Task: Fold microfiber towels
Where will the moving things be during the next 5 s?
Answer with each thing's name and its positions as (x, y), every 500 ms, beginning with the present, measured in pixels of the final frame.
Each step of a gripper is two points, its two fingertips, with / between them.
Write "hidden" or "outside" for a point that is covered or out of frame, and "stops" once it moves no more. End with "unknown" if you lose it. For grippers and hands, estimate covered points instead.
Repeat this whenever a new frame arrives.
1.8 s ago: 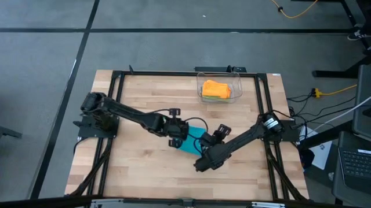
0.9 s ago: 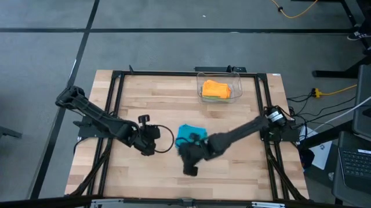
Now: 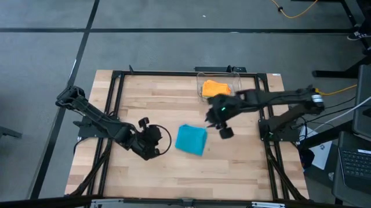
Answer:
robot's left gripper: (160, 134)/(161, 137) (162, 135)/(164, 139) (168, 135)/(169, 138) (170, 127)/(171, 130) (176, 124)/(177, 127) (181, 123)/(183, 126) stops
robot's right gripper: (206, 131)/(204, 125) (218, 128)/(217, 123) (218, 121)/(217, 116) (217, 121)/(216, 115) (213, 120)/(212, 115) (206, 124)/(207, 120) (203, 129)/(207, 125) (201, 130)/(205, 127) (202, 131)/(204, 129) (202, 133)/(202, 132) (211, 135)/(211, 135)

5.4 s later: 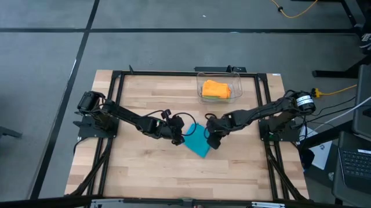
robot's left gripper: (182, 123)/(183, 125) (182, 122)/(183, 125) (175, 114)/(177, 117) (176, 131)/(176, 134) (183, 142)/(181, 145) (184, 140)/(181, 146) stops
robot's right gripper: (212, 137)/(213, 135) (216, 137)/(218, 132) (208, 152)/(207, 146) (208, 159)/(207, 153) (205, 161)/(204, 155) (204, 162)/(202, 152) stops

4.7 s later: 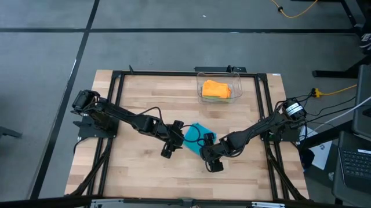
teal microfiber towel: (199, 140) (199, 140) (199, 140) (200, 139) (200, 139) (200, 139) (198, 142) (194, 152) (196, 151) (197, 149) (198, 147)
robot's left gripper: (185, 141)/(182, 148) (184, 144)/(181, 150) (186, 140)/(182, 146) (188, 141)/(184, 147) (187, 141)/(184, 147) (186, 142)/(185, 145) (184, 145)/(184, 145) (182, 157)/(182, 157) (183, 152)/(183, 152) (185, 145)/(185, 145) (188, 140)/(188, 140)
robot's right gripper: (204, 160)/(202, 149) (206, 160)/(204, 149) (205, 162)/(202, 152) (204, 161)/(202, 152) (203, 160)/(203, 151) (203, 154)/(203, 152) (202, 154)/(202, 153) (200, 162)/(200, 162) (201, 162)/(201, 162) (203, 156)/(204, 156) (203, 152)/(203, 152)

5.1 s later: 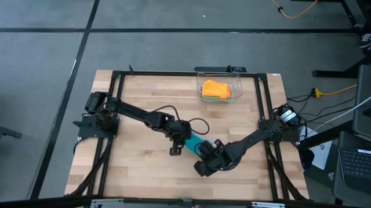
teal microfiber towel: (198, 146) (193, 152) (195, 147) (196, 143) (198, 141) (199, 139) (198, 138) (197, 137) (196, 136) (198, 137) (199, 137)
robot's left gripper: (186, 142)/(186, 142) (182, 151)/(182, 151) (185, 143)/(185, 144) (188, 136)/(188, 137) (191, 134)/(191, 135) (191, 131)/(191, 132) (192, 131)/(192, 132) (192, 130)/(192, 131) (191, 124)/(191, 125) (184, 111)/(184, 113) (175, 111)/(176, 113)
robot's right gripper: (202, 155)/(202, 155) (196, 166)/(197, 166) (199, 162)/(201, 160) (205, 155)/(207, 153) (207, 154)/(208, 152) (206, 152)/(207, 149) (200, 143)/(201, 141) (201, 144)/(202, 141) (202, 145)/(203, 143) (202, 145)/(203, 143) (204, 143)/(205, 140)

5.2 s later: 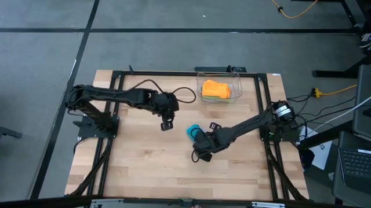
teal microfiber towel: (199, 138) (199, 138) (199, 138) (202, 137) (208, 136) (209, 134) (214, 130) (220, 124) (216, 115) (220, 88) (225, 73)
robot's left gripper: (174, 114)/(175, 116) (171, 115)/(171, 117) (169, 113)/(170, 114) (169, 113)/(169, 114) (169, 113)/(169, 114) (166, 114)/(166, 116) (164, 115)/(164, 117) (165, 115)/(165, 117) (165, 115)/(165, 117) (165, 115)/(165, 117) (167, 113)/(167, 114)
robot's right gripper: (205, 142)/(206, 140) (198, 144)/(198, 141) (191, 148)/(195, 141) (199, 143)/(204, 137) (203, 142)/(208, 137) (207, 137)/(207, 137) (215, 127)/(215, 127) (219, 124)/(219, 124) (216, 117)/(216, 117) (217, 94)/(217, 93) (224, 75)/(224, 75)

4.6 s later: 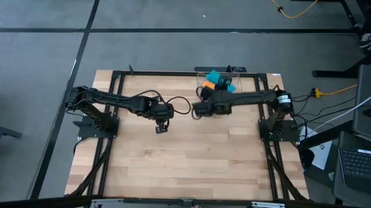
robot's left gripper: (165, 115)/(165, 117) (167, 112)/(168, 114) (168, 112)/(168, 114) (168, 111)/(168, 112) (168, 110)/(168, 111) (167, 112)/(168, 114) (171, 105)/(171, 107) (156, 102)/(156, 104) stops
robot's right gripper: (219, 86)/(219, 86) (223, 78)/(223, 77) (216, 84)/(216, 84) (213, 92)/(213, 89) (216, 88)/(216, 83) (224, 97)/(226, 91) (223, 104)/(226, 99) (228, 105)/(230, 100) stops

